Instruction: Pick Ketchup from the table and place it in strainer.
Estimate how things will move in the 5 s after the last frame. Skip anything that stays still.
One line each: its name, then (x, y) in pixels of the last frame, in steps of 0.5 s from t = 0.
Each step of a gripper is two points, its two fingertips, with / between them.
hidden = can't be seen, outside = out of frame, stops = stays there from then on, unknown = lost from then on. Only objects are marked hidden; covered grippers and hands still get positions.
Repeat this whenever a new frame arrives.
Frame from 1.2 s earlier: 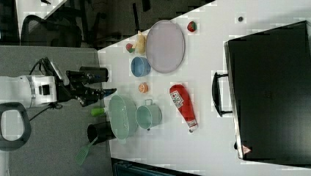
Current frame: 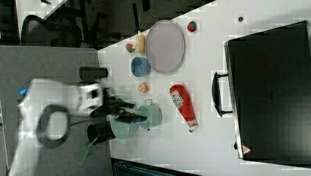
red ketchup bottle: (183, 105) (183, 105) (183, 105) (182, 105) (180, 103) (176, 102) (150, 107) (124, 112) (104, 116) (116, 117) (123, 117)
robot gripper: (147, 119)/(135, 105) (161, 111)/(152, 102) (175, 104)/(169, 99) (184, 101)/(179, 98) (185, 101)/(180, 99) (186, 102)/(181, 100) (160, 107)/(156, 106) (134, 112)/(130, 112) (113, 117)/(110, 116) (121, 119)/(117, 118) (117, 119)/(112, 117)

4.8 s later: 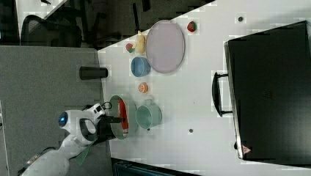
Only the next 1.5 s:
robot gripper: (125, 120)/(122, 119) (104, 118)/(97, 113) (83, 116)/(73, 107) (105, 107)/(92, 90)

